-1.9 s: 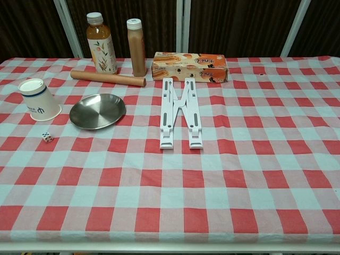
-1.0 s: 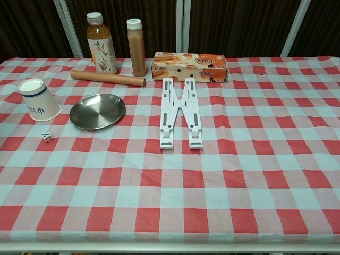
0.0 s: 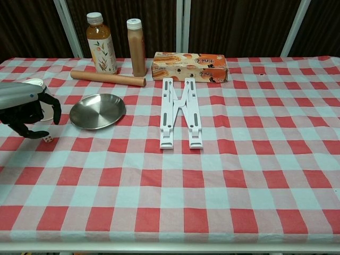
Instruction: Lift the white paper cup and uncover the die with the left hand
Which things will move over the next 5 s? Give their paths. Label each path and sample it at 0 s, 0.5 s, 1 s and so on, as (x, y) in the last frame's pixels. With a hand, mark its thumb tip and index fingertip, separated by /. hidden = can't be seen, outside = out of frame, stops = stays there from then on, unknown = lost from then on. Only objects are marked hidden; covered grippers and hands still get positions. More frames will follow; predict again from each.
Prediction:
small white die: (48, 138) (47, 137) (51, 131) (75, 104) (99, 109) (108, 106) (108, 106) (108, 106) (108, 106) (108, 106) hidden
white paper cup: (40, 100) (40, 100) (40, 100) (40, 100) (40, 100) (40, 100) (40, 100) (40, 100) (41, 100) (57, 83) (97, 87)
left black robot hand: (48, 133)/(56, 123) (44, 140)/(52, 132) (50, 135)/(54, 127) (74, 108)/(79, 100) (92, 110)/(104, 97) (42, 89)/(53, 56) (19, 105)/(22, 74) (31, 105)/(35, 79) (39, 101)/(42, 83) (55, 83)/(58, 64) (96, 88)/(101, 68)

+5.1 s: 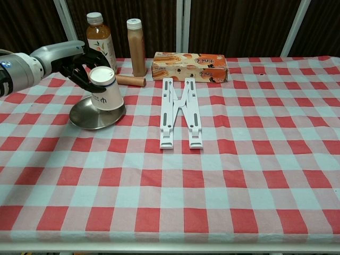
white paper cup: (106, 89) (101, 97) (96, 100) (100, 99) (93, 100) (86, 101) (92, 102) (100, 102) (95, 102) (85, 101) (92, 101)
left black robot hand: (105, 90)/(110, 70) (101, 98)/(106, 79) (96, 100)/(101, 81) (100, 99)/(103, 80) (91, 99)/(95, 81) (85, 101)/(89, 83) (92, 102)/(95, 83) (99, 102)/(103, 83) (95, 101)/(98, 83) (84, 101)/(87, 83) (91, 101)/(95, 83)

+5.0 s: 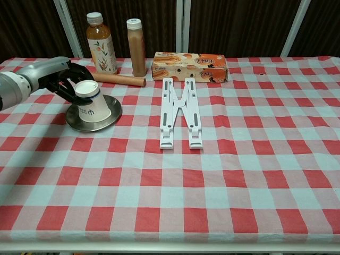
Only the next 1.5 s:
white paper cup: (92, 101) (65, 79) (53, 85) (48, 88)
left black robot hand: (91, 101)/(95, 83) (64, 79)/(64, 59) (39, 76)/(34, 52) outside

